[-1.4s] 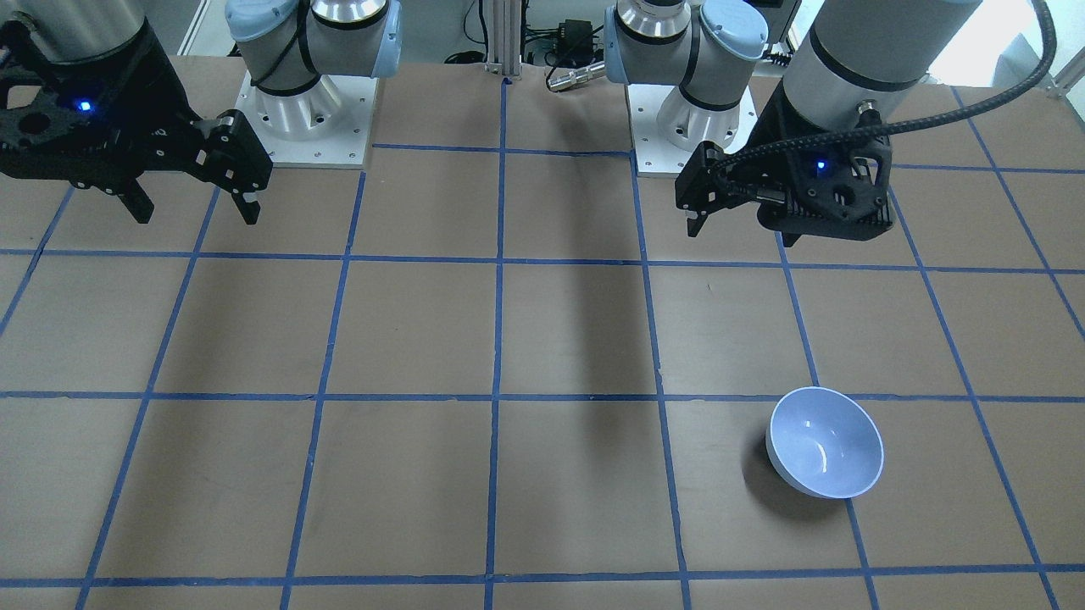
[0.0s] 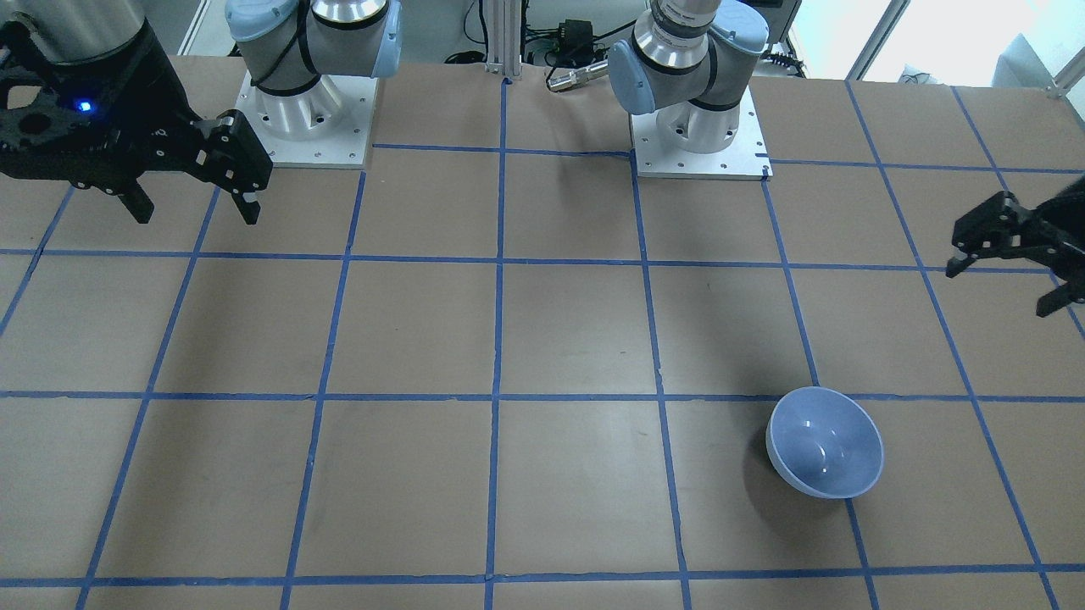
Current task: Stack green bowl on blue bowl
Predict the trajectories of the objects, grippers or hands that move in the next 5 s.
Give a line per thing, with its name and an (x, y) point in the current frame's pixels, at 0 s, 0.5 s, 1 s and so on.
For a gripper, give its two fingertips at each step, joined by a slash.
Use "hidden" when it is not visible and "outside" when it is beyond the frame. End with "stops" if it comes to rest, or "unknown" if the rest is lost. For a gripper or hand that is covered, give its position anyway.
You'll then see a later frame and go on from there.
robot's left gripper: (1029, 308)/(946, 273) outside/(1082, 336) outside outside outside outside outside outside outside outside (956, 401)/(954, 397)

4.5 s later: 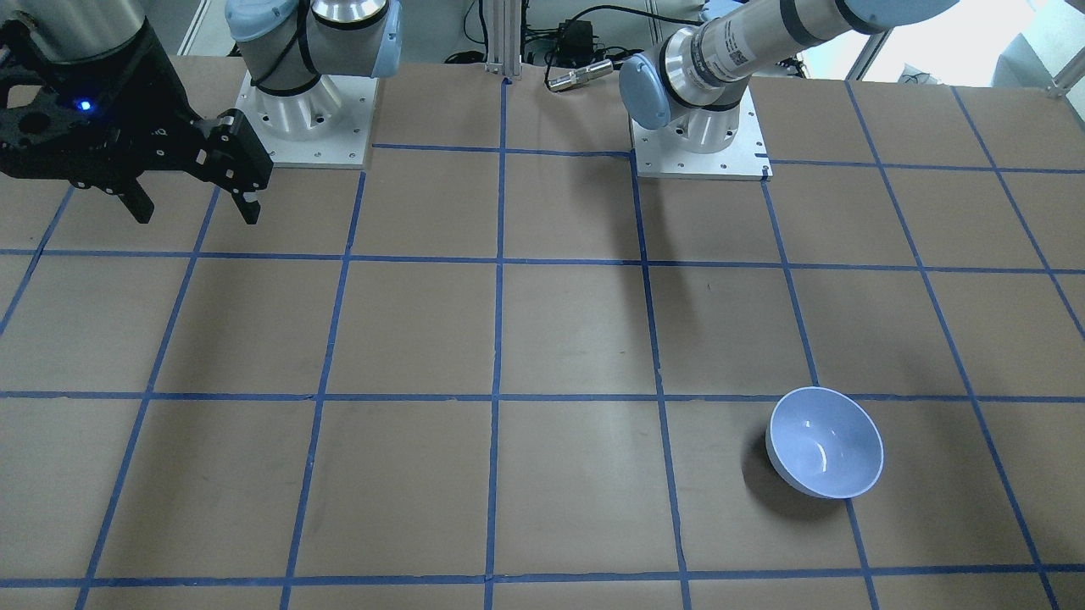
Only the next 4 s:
green bowl: hidden hidden (861, 452) (837, 441) stops
robot's left gripper: outside (956, 401)/(954, 397) (836, 402)/(834, 398) (820, 392)/(818, 388) (864, 412)/(833, 359) (927, 355)/(861, 298) (906, 268)/(824, 239) (807, 233)/(726, 227) (756, 220)/(674, 218)

